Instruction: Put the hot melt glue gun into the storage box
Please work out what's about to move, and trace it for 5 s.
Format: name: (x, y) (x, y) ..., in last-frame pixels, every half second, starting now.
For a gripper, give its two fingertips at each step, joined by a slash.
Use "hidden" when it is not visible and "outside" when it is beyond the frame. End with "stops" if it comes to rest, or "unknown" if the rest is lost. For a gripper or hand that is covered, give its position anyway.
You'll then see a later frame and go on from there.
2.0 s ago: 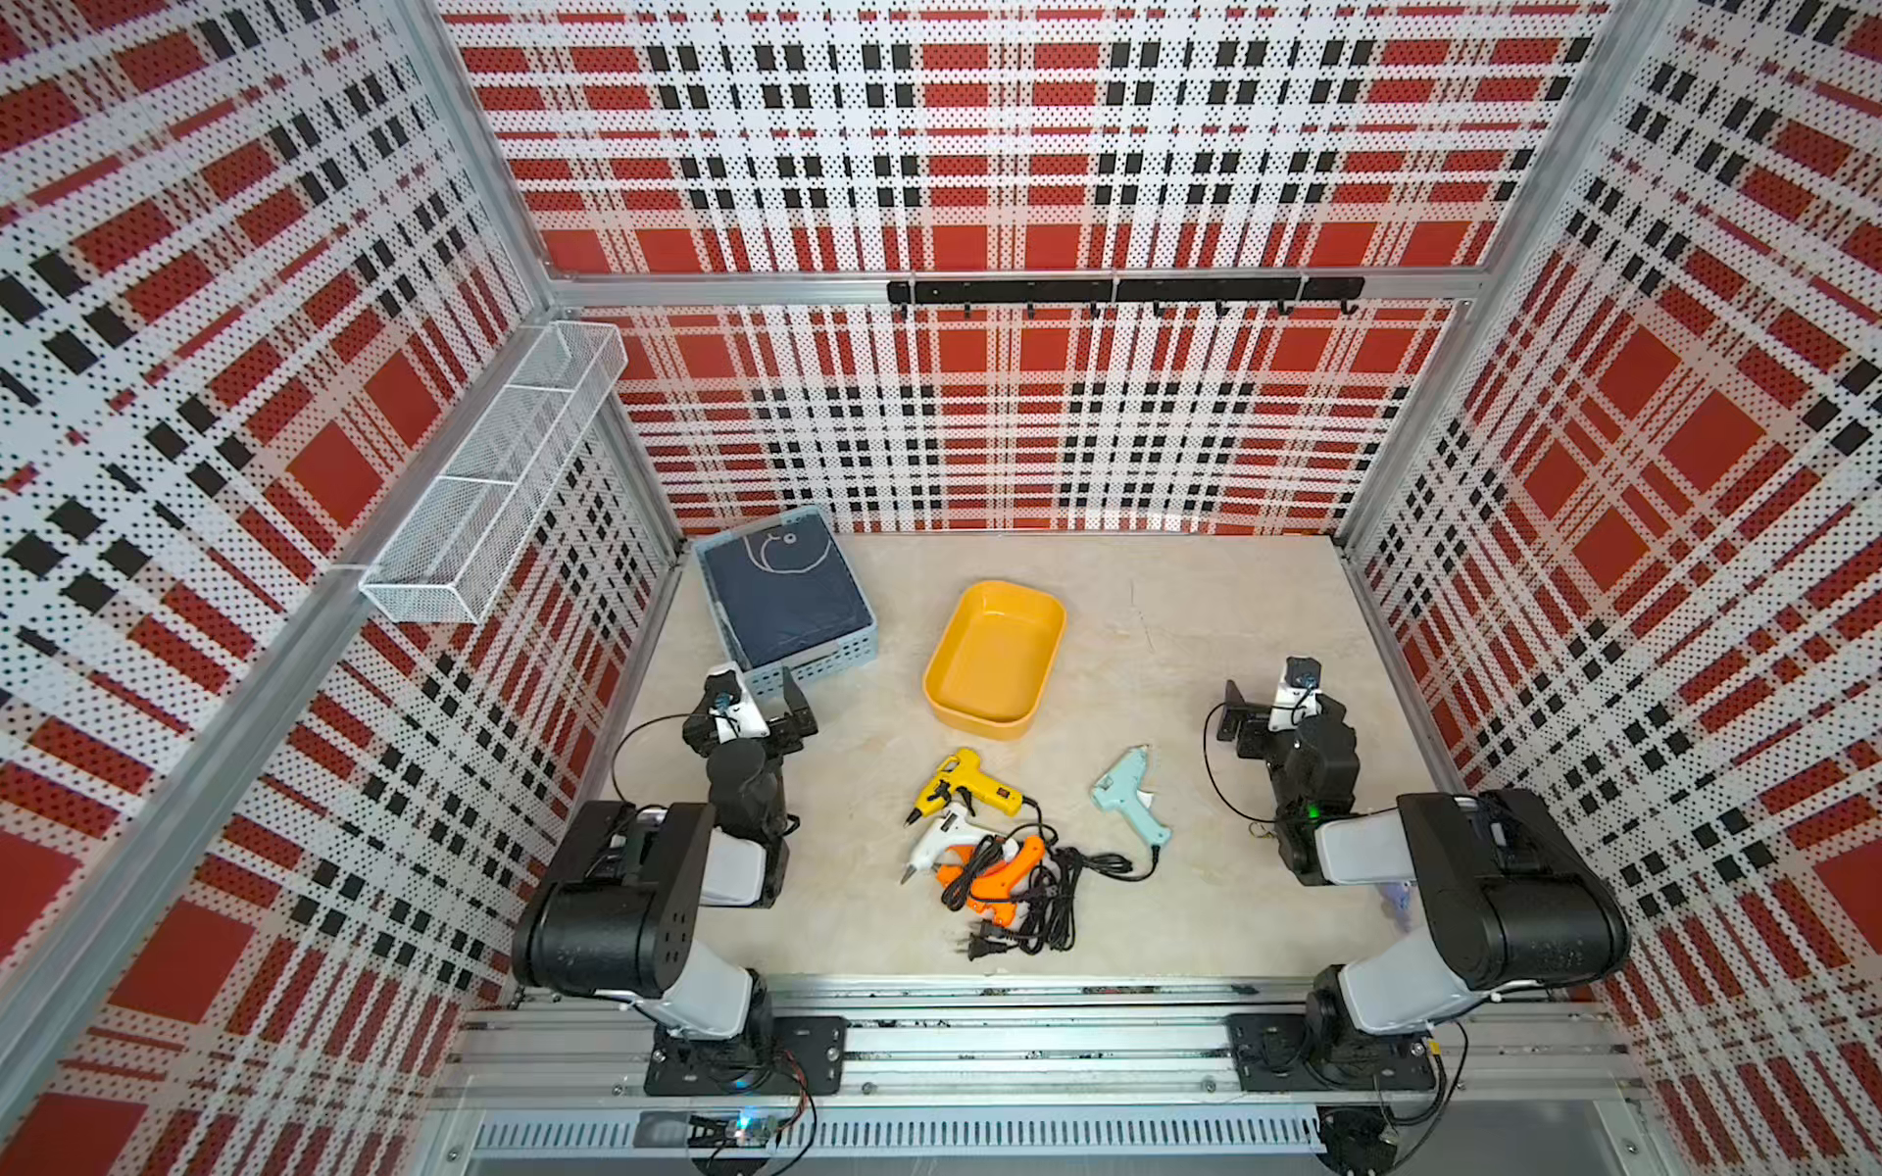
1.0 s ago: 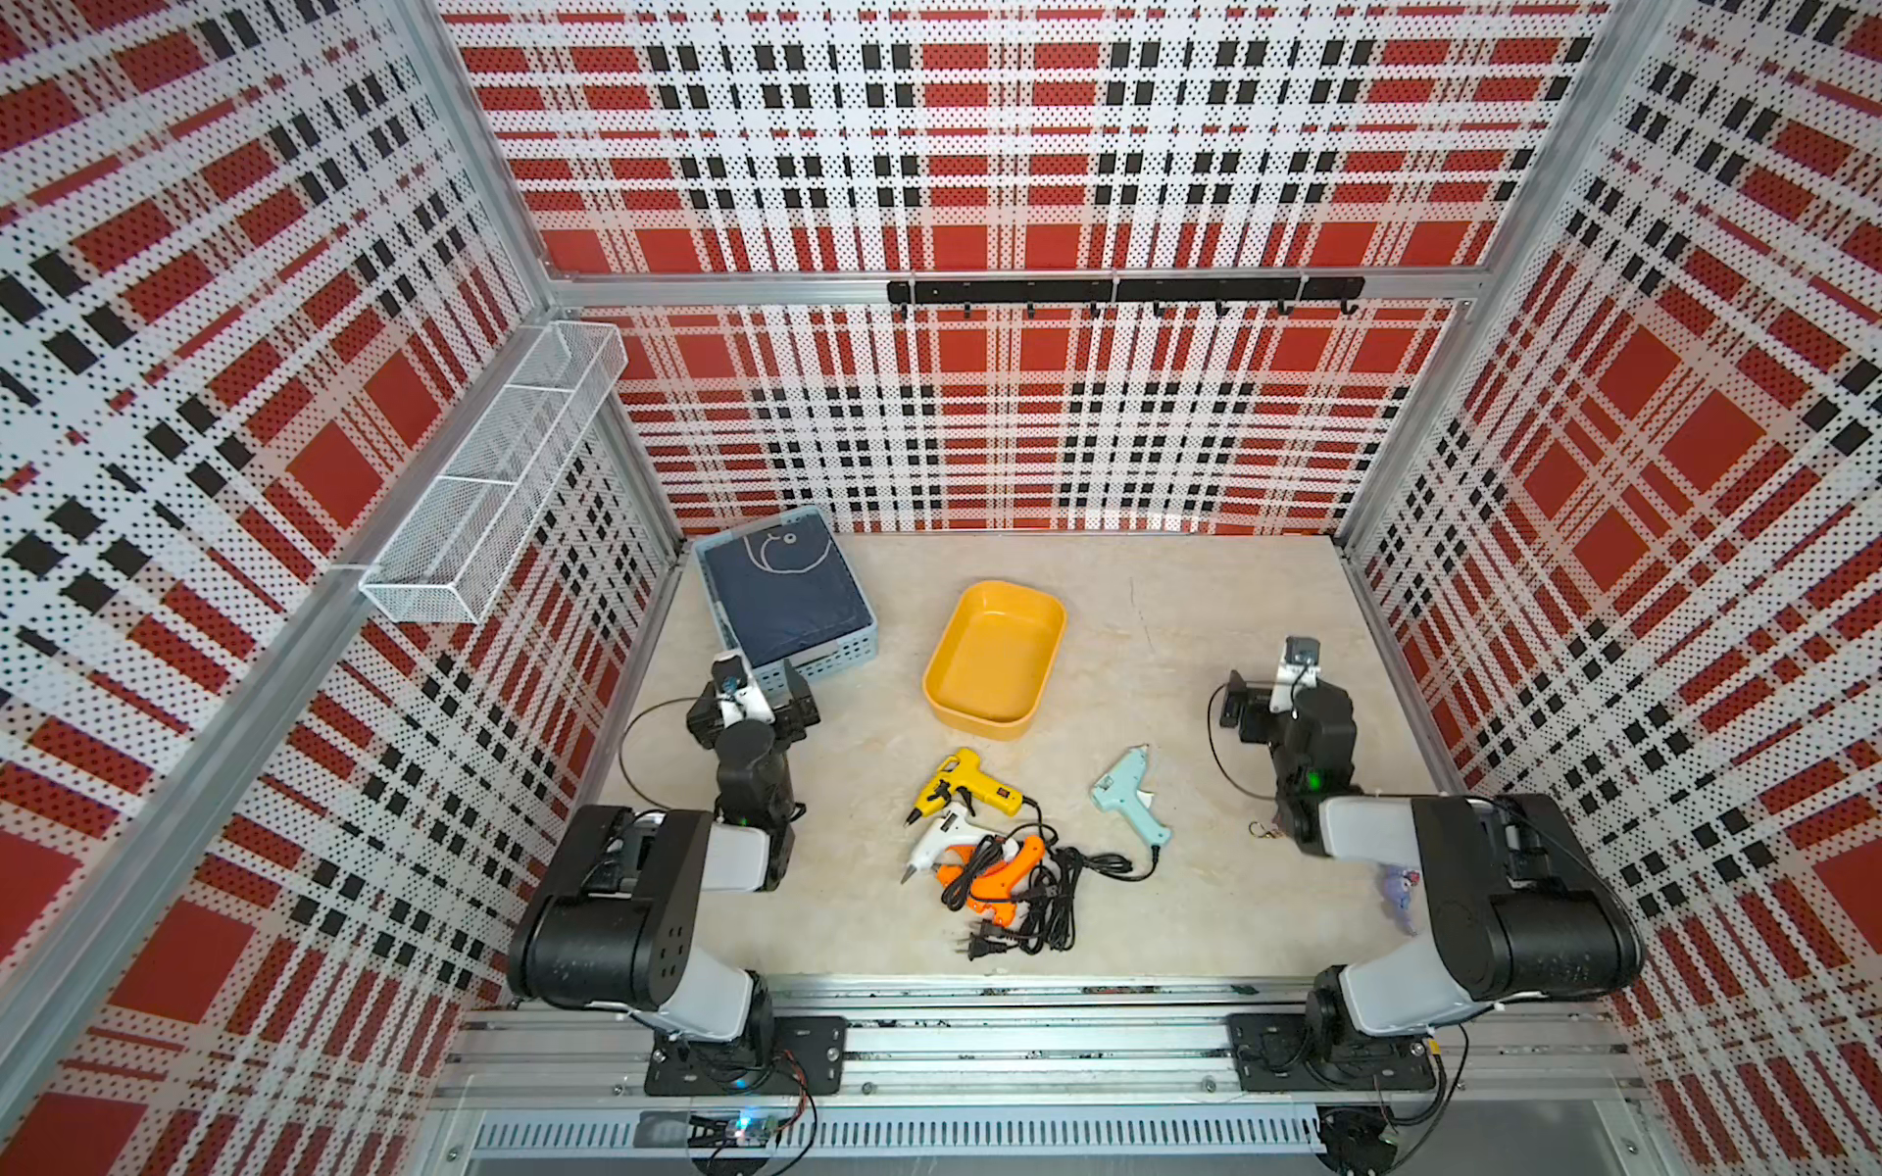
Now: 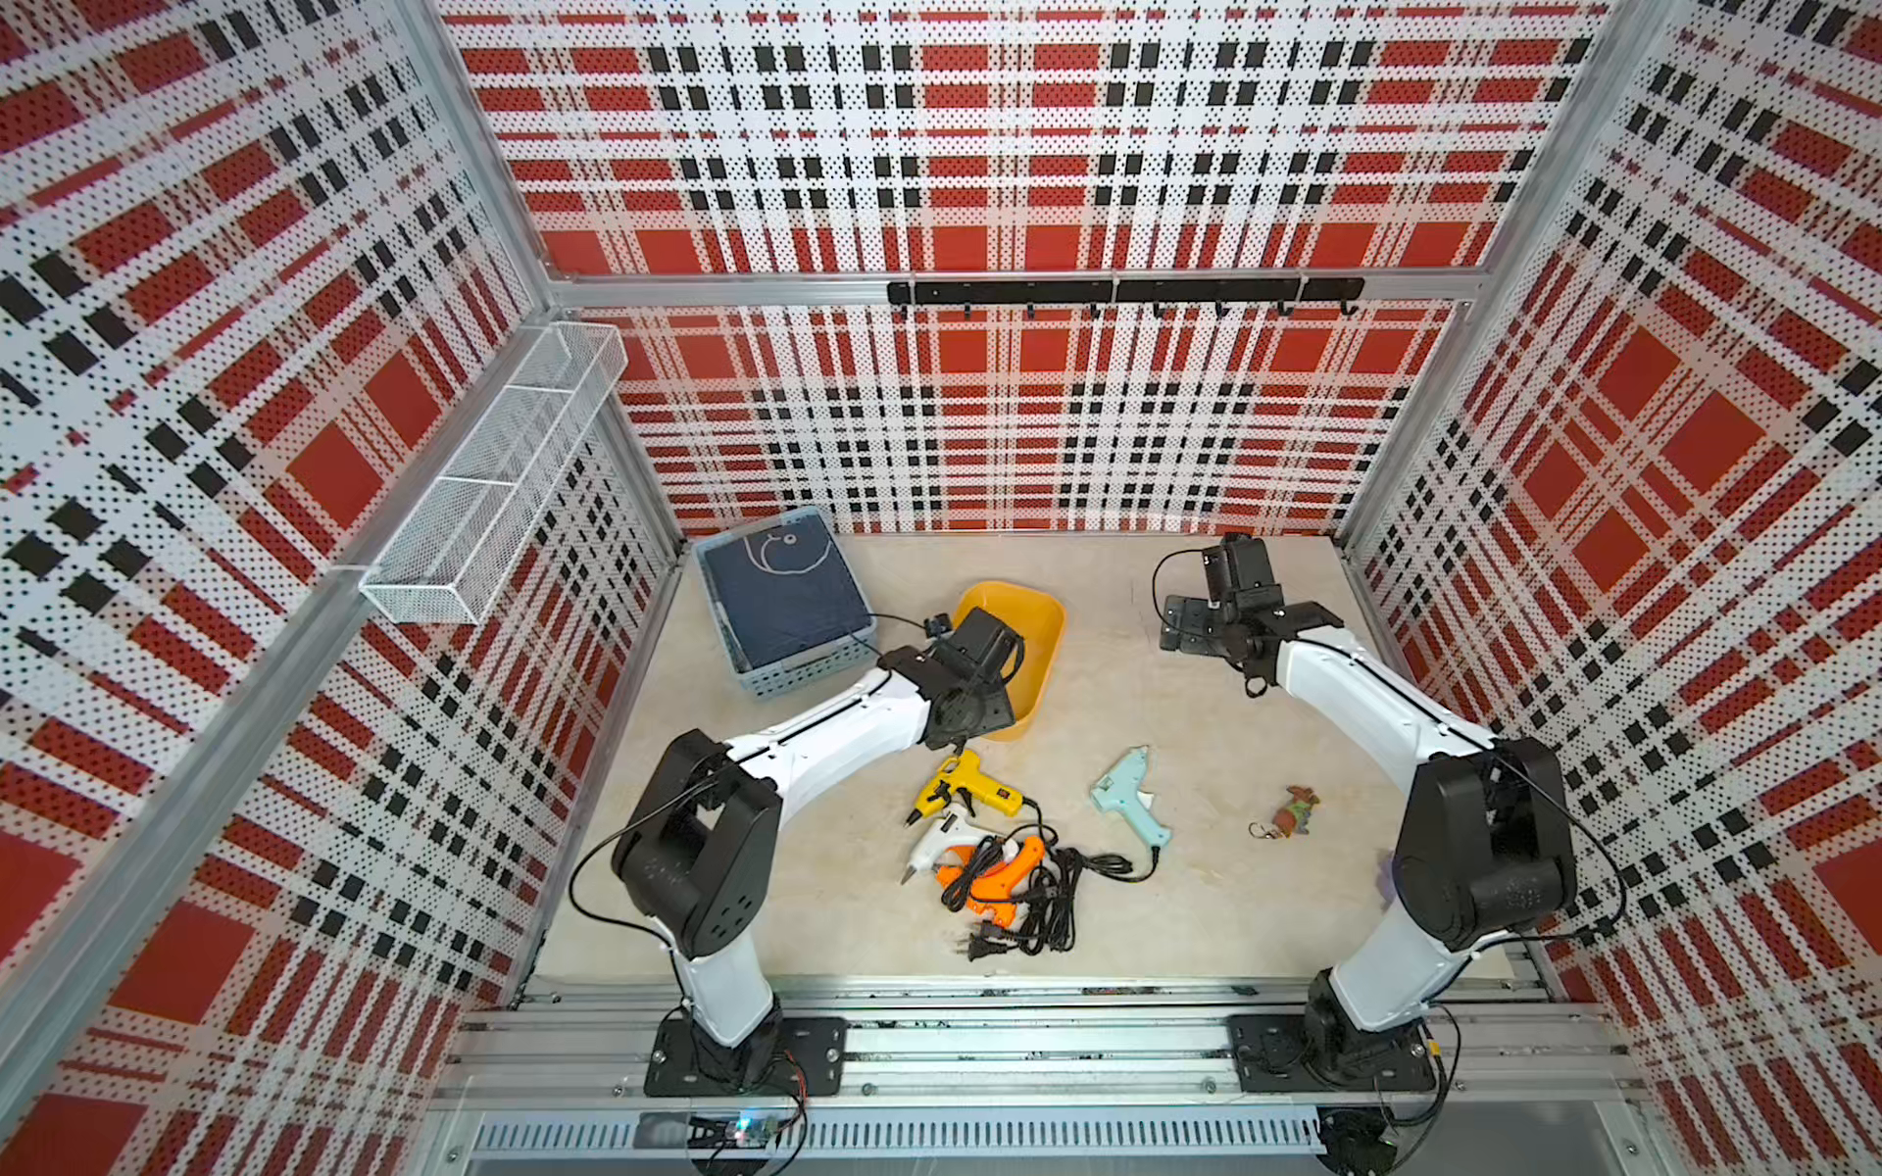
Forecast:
yellow storage box: (994, 656) (994, 656) (1012, 653) (1001, 622) (1067, 673) stops
mint green glue gun: (1129, 794) (1129, 794) (1129, 794) (1129, 794) (1129, 794) (1129, 785) (1127, 721) (1139, 618) (1064, 518) (1059, 547) (1075, 636)
robot's left gripper: (954, 723)/(999, 708) (941, 728)/(979, 700) (946, 708)/(950, 705) (923, 621)/(927, 619) (978, 664)/(990, 663) (953, 641)/(986, 635) (903, 612)/(935, 603) (870, 625)/(902, 615) (862, 640)/(895, 629) (846, 666)/(879, 653) (848, 665)/(880, 652)
robot's right gripper: (1171, 621)/(1242, 630) (1159, 650)/(1228, 657) (1164, 652)/(1235, 661) (1170, 686)/(1242, 695) (1119, 800)/(1188, 792) (1127, 841)/(1188, 832) (1125, 800)/(1143, 796) (1132, 674)/(1154, 669) (1061, 558)/(1083, 552) (1055, 577)/(1075, 571) (1079, 684)/(1098, 680)

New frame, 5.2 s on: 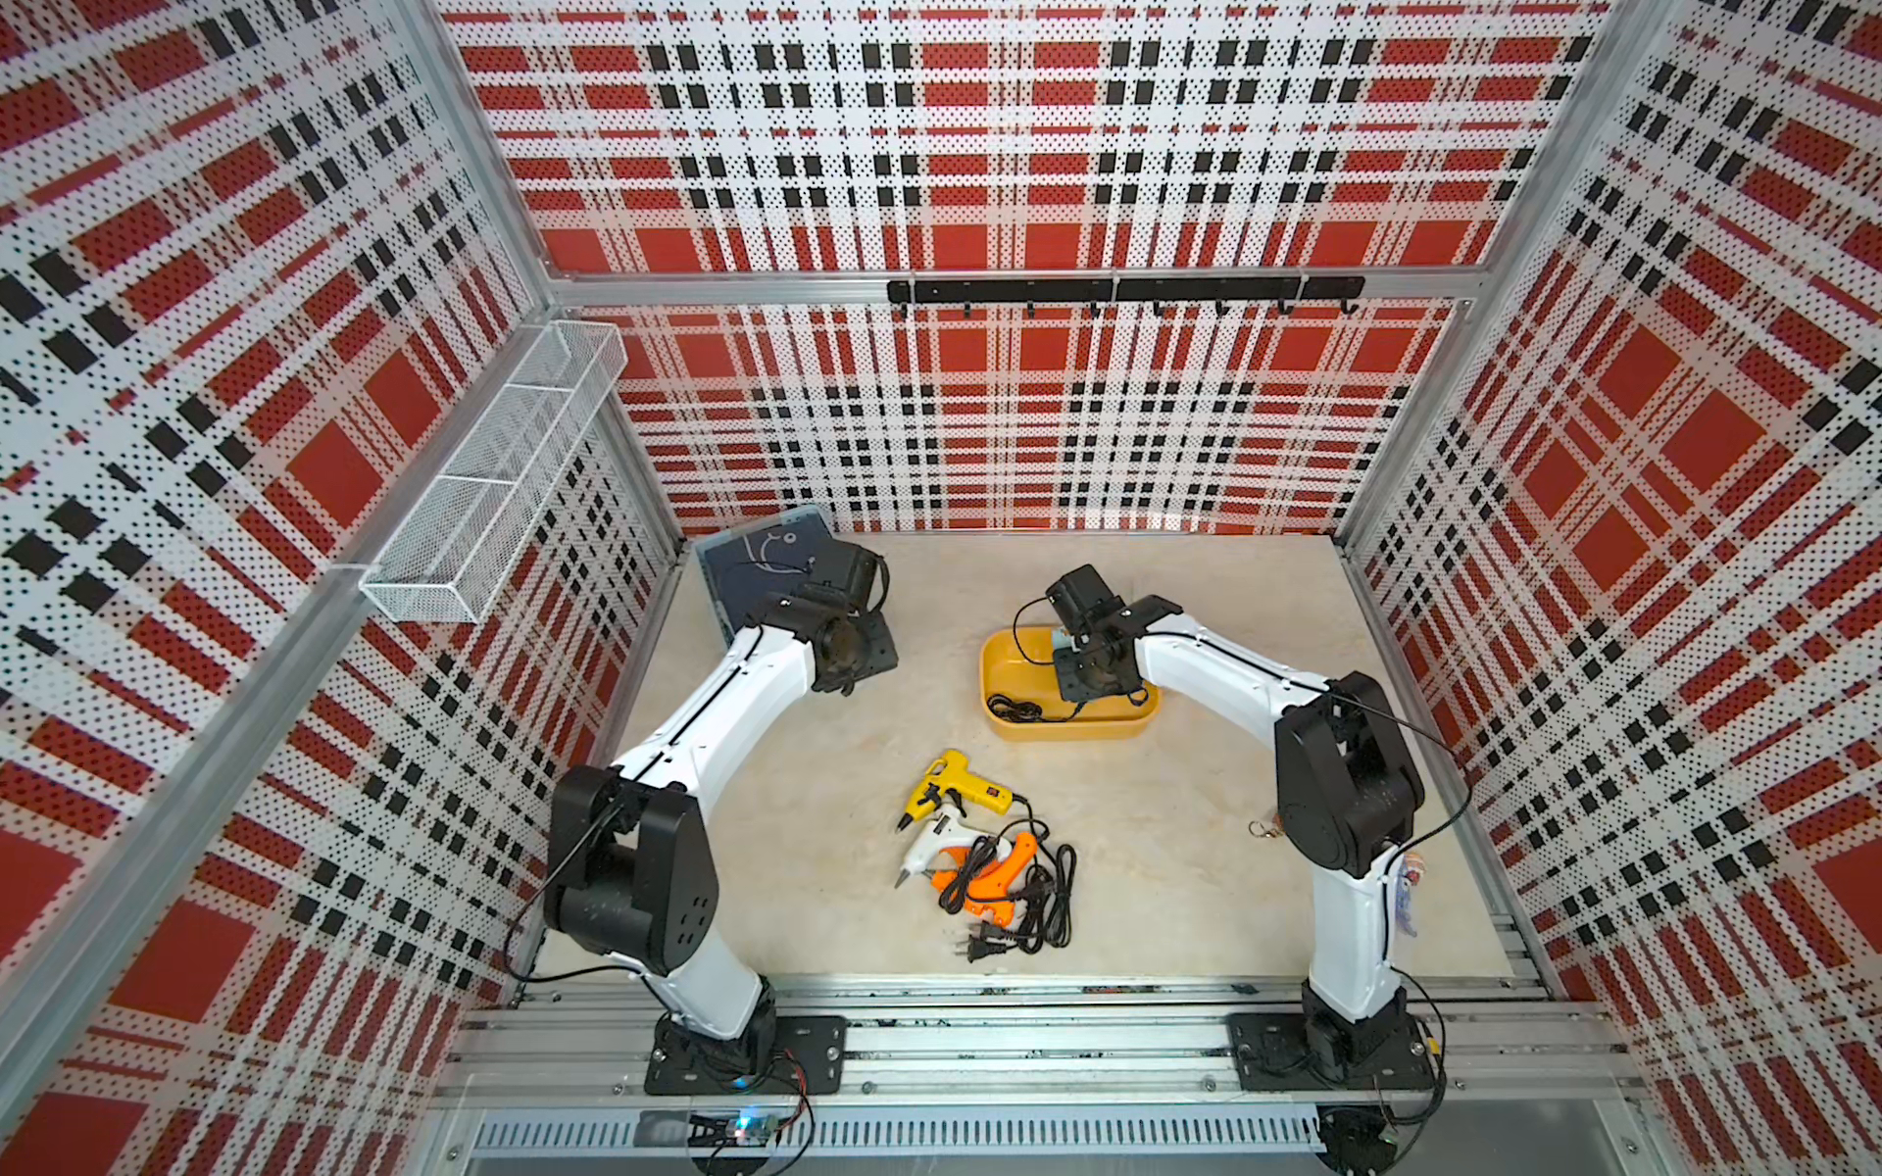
robot's left gripper: (848, 666)/(881, 654) (849, 659)/(881, 646) (853, 657)/(888, 646) (915, 798)/(966, 803) (903, 776)/(950, 784) (897, 760)/(941, 769) (867, 691)/(916, 689) (804, 693)/(852, 678) stops
robot's right gripper: (1073, 684)/(1092, 681) (1078, 720)/(1106, 719) (1056, 655)/(1128, 649) (1087, 748)/(1160, 737) (1090, 742)/(1164, 731) (1080, 733)/(1152, 719) (956, 759)/(1010, 721) (964, 765)/(996, 736) (955, 785)/(998, 739) (933, 761)/(972, 717) (947, 792)/(985, 747)

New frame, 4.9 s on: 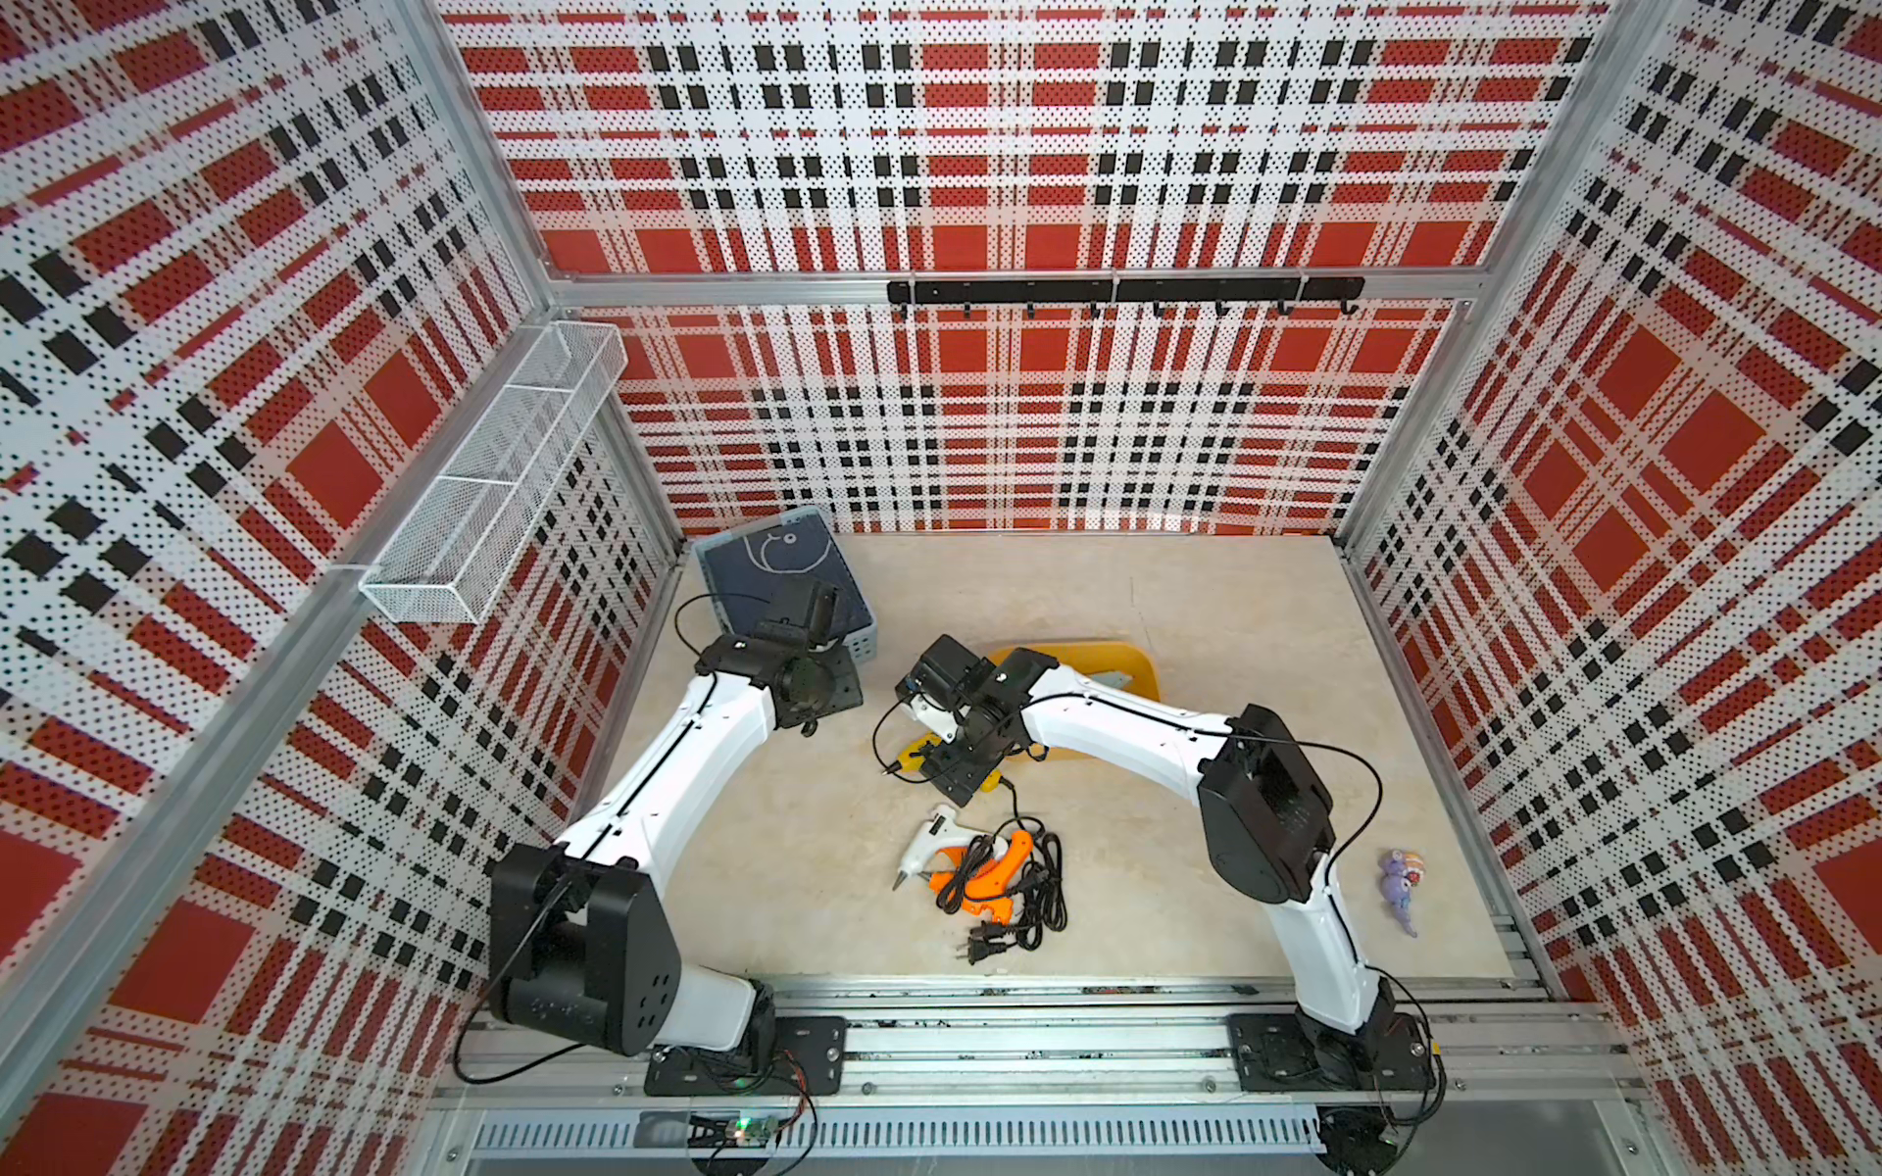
yellow glue gun: (947, 756) (944, 756) (944, 713) (944, 553) (1030, 494) (1081, 540) (1107, 709) stops
robot's left gripper: (811, 699)/(848, 687) (811, 699)/(848, 687) (810, 697)/(847, 685) (808, 694)/(846, 681) (830, 697)/(867, 686) (832, 696)/(870, 686) (834, 695)/(872, 685) (828, 690)/(866, 681) (829, 689)/(869, 679) (891, 705)/(916, 702) (894, 699)/(925, 694)
robot's right gripper: (943, 788)/(980, 743) (961, 794)/(997, 754) (960, 773)/(974, 758) (965, 598)/(988, 588) (1039, 535)/(1064, 540) (1070, 561)/(1091, 572) (1094, 681)/(1110, 699) (1086, 688)/(1096, 709) (1067, 668)/(1096, 728) (1083, 607)/(1117, 643) (1071, 670)/(1131, 685)

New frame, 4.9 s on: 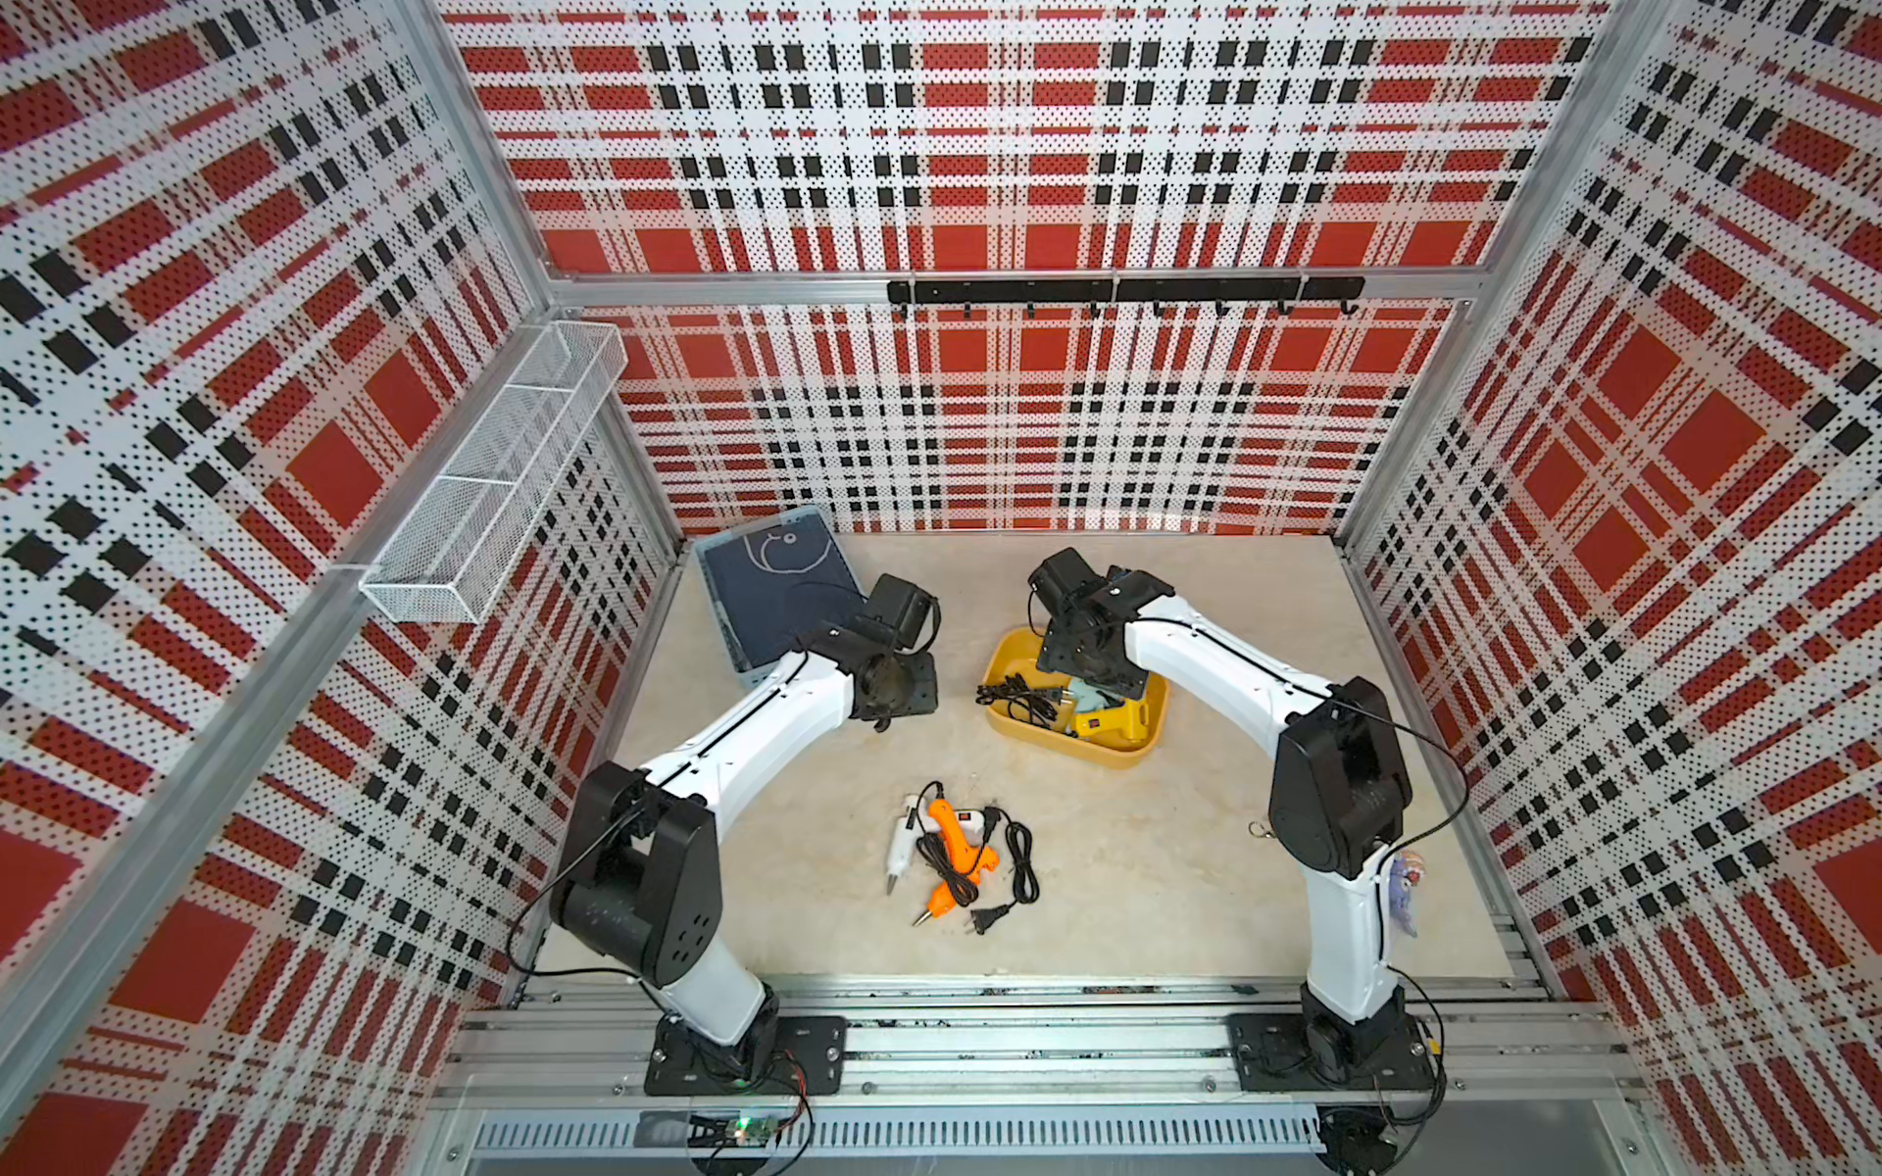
robot's left gripper: (894, 699)/(925, 695) (894, 699)/(925, 694) (896, 691)/(926, 686) (895, 690)/(926, 686) (895, 691)/(925, 686) (894, 691)/(925, 686) (895, 690)/(926, 686) (903, 684)/(929, 681) (904, 685)/(931, 682) (891, 692)/(923, 688) (939, 802)/(983, 802)
robot's right gripper: (1062, 659)/(1123, 678) (1099, 681)/(1158, 692) (1110, 678)/(1153, 686) (1124, 691)/(1150, 697) (1135, 697)/(1160, 709) (1128, 712)/(1158, 727) (1107, 694)/(1154, 715) (1160, 742)/(1198, 758) (1157, 748)/(1167, 752) (1127, 697)/(1137, 699) (1130, 650)/(1187, 661)

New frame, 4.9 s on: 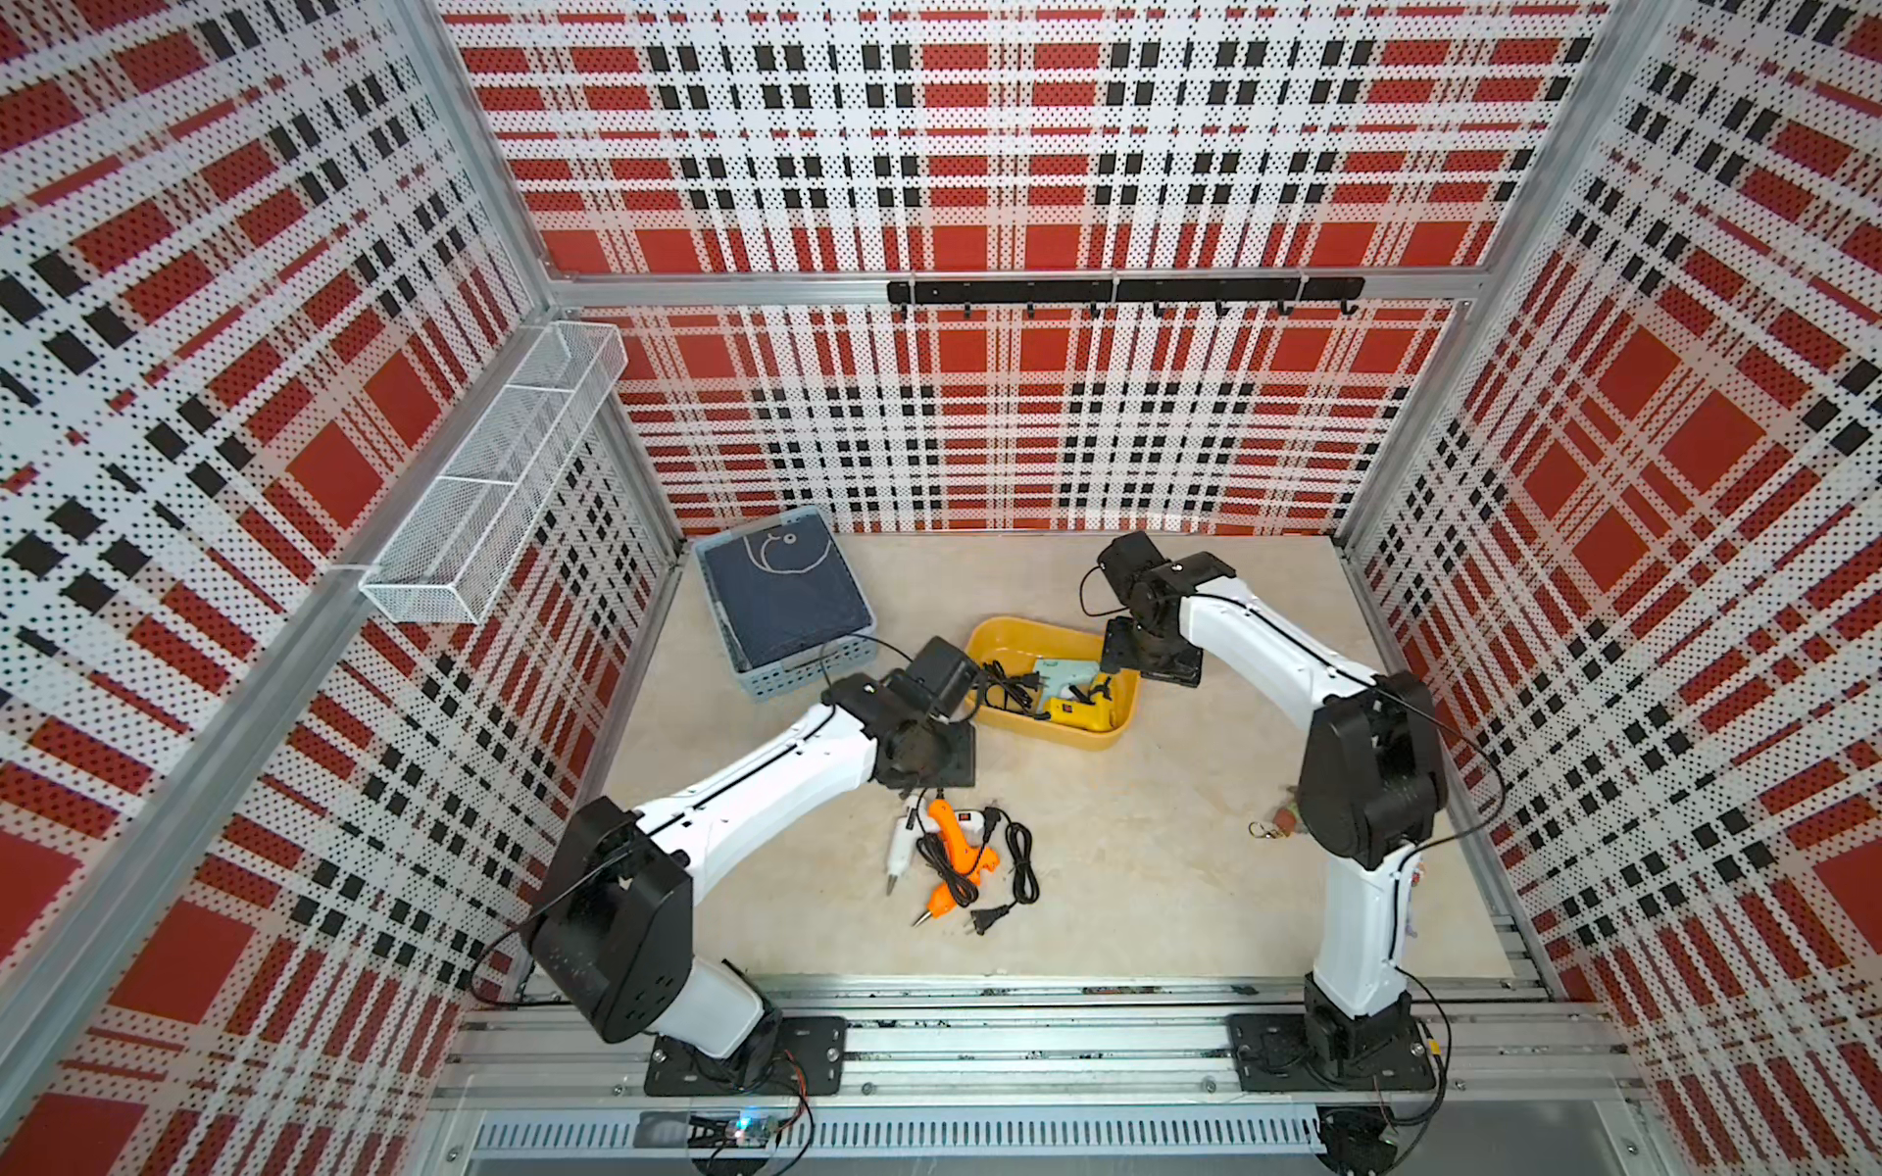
orange glue gun: (953, 858) (947, 857) (942, 856) (941, 839) (939, 821) (929, 791) (935, 726) (899, 693) (975, 613) (1045, 576) (1067, 603)
white glue gun: (920, 835) (919, 831) (918, 827) (923, 811) (928, 795) stops
robot's left gripper: (924, 769)/(967, 767) (950, 834)/(989, 832) (932, 837)/(971, 832) (947, 807)/(962, 805) (939, 799)/(957, 796) (932, 763)/(947, 761) (922, 704)/(939, 701) (875, 686)/(892, 681) (947, 583)/(958, 576) (1061, 540)/(1071, 535) (1056, 583)/(1066, 577)
robot's right gripper: (1120, 666)/(1174, 676) (1149, 672)/(1208, 682) (1159, 680)/(1219, 689) (1160, 683)/(1220, 692) (1161, 683)/(1220, 693) (1166, 681)/(1225, 691) (1169, 679)/(1228, 689) (1167, 660)/(1226, 671) (1178, 678)/(1239, 689) (1221, 672)/(1283, 691) (1225, 680)/(1287, 700)

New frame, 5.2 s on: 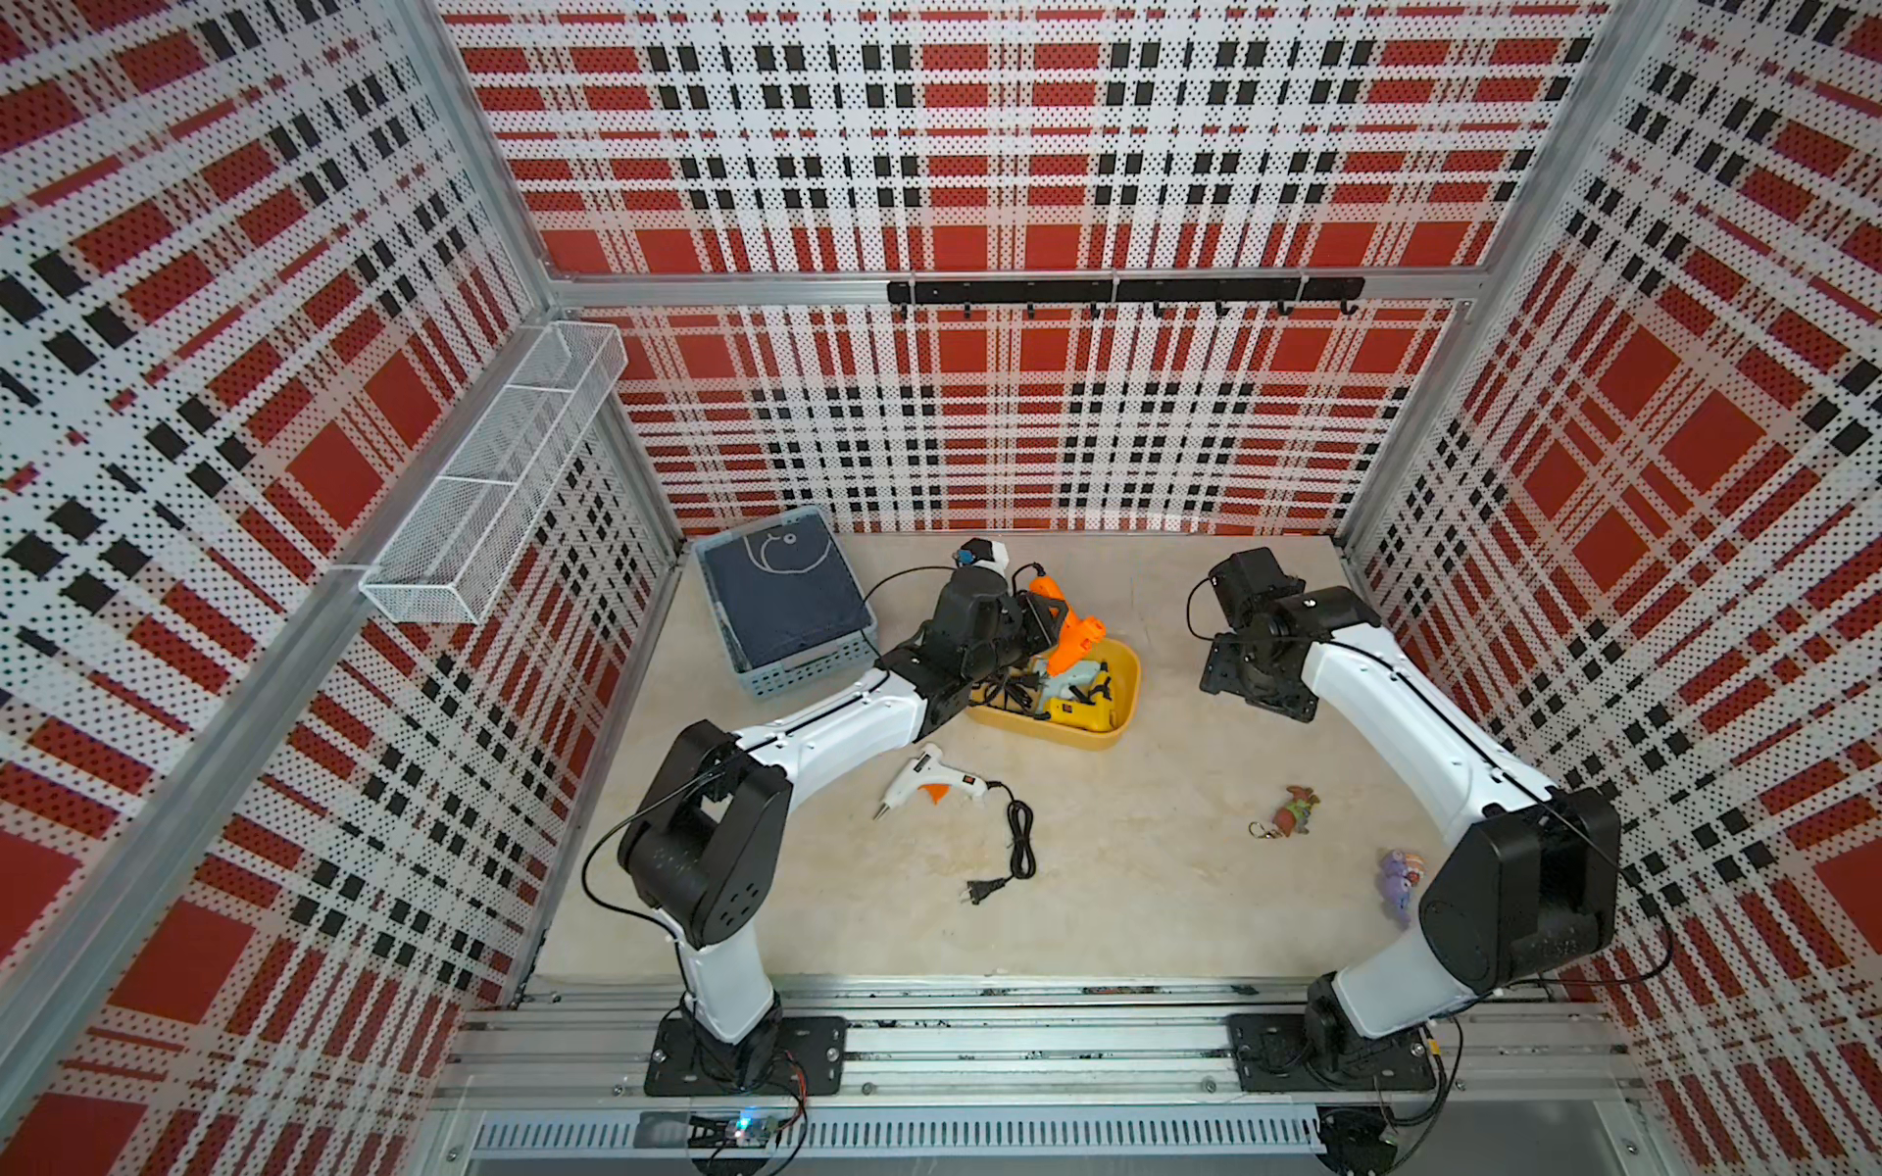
orange glue gun: (1062, 629) (1088, 673) (1093, 688) (1098, 703) stops
robot's left gripper: (1055, 613)/(1066, 608) (1095, 651)/(1107, 651) (1129, 698)/(1130, 698) (1105, 684)/(1130, 690) (1116, 687)/(1154, 700) (1114, 692)/(1126, 697) (1113, 668)/(1128, 671) (1090, 677)/(1132, 687) (1033, 570)/(1072, 569) (1014, 642)/(1050, 643) (1030, 650)/(1034, 651)

